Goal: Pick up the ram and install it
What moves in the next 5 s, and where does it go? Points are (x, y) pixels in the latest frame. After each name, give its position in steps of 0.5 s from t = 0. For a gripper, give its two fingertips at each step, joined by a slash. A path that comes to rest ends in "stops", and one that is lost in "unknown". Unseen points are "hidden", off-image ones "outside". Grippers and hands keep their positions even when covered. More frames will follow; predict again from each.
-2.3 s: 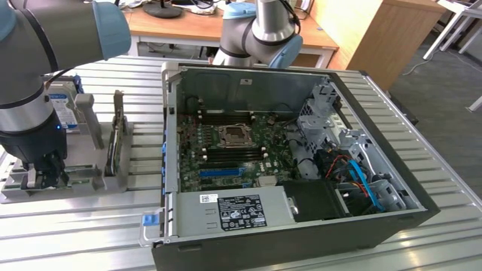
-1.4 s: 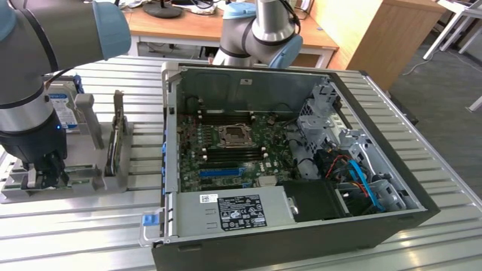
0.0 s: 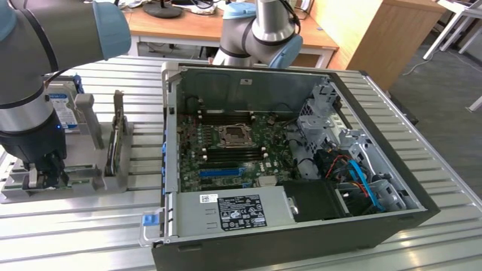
green RAM stick: (47, 186) (47, 186) (47, 185) (45, 183) (44, 181) (42, 178) (41, 176) (39, 173) (36, 169) (34, 166) (32, 161)
black robot gripper: (60, 184)/(62, 181) (60, 184)/(62, 181) (59, 183)/(61, 180) (58, 181)/(59, 178) (56, 179)/(58, 176) (55, 176)/(56, 173) (53, 174)/(54, 171) (51, 171)/(52, 168) (48, 167)/(50, 164) (46, 163)/(47, 160) (43, 159)/(45, 156)

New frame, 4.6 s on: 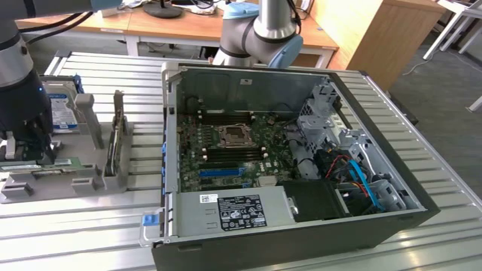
green RAM stick: (34, 165) (32, 161) (29, 156) (26, 151) (24, 146) (20, 142) (17, 137) (14, 132) (11, 127) (8, 122) (6, 117)
black robot gripper: (45, 163)/(47, 160) (43, 158)/(44, 155) (40, 154)/(42, 151) (38, 149)/(39, 146) (34, 144)/(36, 141) (30, 140)/(32, 137) (27, 134)/(29, 131) (24, 129)/(26, 126) (21, 124)/(23, 121) (17, 119)/(20, 116) (15, 114)/(17, 111)

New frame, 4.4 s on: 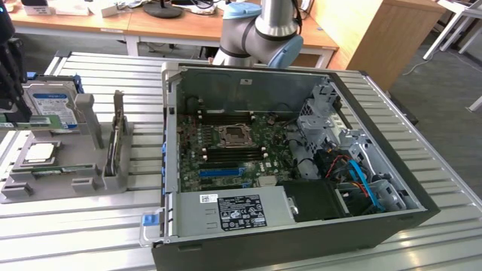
green RAM stick: (9, 123) (6, 118) (3, 113) (2, 108) (1, 104) (0, 103) (0, 102) (1, 102) (7, 102) (13, 102) (20, 102)
black robot gripper: (18, 120)/(20, 117) (15, 115)/(17, 112) (12, 110)/(14, 107) (9, 105)/(11, 102) (7, 102)/(9, 99) (6, 100)/(8, 97) (7, 100)/(9, 97) (10, 100)/(12, 97) (16, 100)/(19, 97) (24, 100)/(26, 97) (32, 100)/(34, 97)

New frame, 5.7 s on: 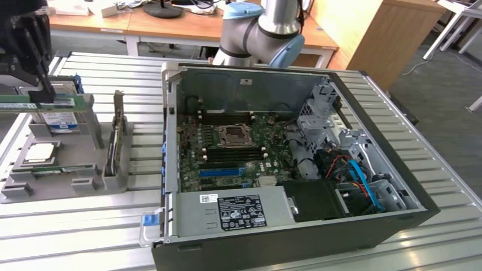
green RAM stick: (29, 103) (34, 103) (40, 103) (45, 104) (51, 104) (59, 104) (66, 105) (80, 105) (96, 106) (111, 106) (122, 106)
black robot gripper: (42, 101)/(44, 98) (48, 101)/(49, 98) (54, 101)/(55, 98) (60, 101)/(62, 98) (67, 102)/(69, 99) (76, 102)/(77, 99) (84, 102)/(86, 99) (98, 103)/(99, 100) (113, 103)/(114, 100) (127, 104)/(128, 101) (137, 104)/(138, 101)

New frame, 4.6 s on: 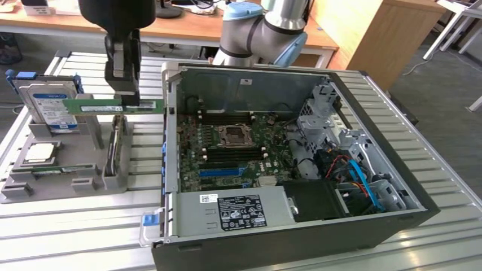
green RAM stick: (114, 106) (124, 106) (133, 107) (141, 107) (149, 108) (157, 108) (164, 108) (171, 108) (179, 109) (186, 109) (194, 109)
black robot gripper: (130, 104)/(131, 101) (139, 104)/(140, 101) (148, 105)/(149, 101) (156, 105)/(157, 102) (164, 105)/(165, 102) (172, 105)/(173, 102) (180, 106)/(181, 103) (188, 106)/(188, 103) (196, 106)/(196, 103) (203, 107)/(203, 104) (211, 107)/(211, 104)

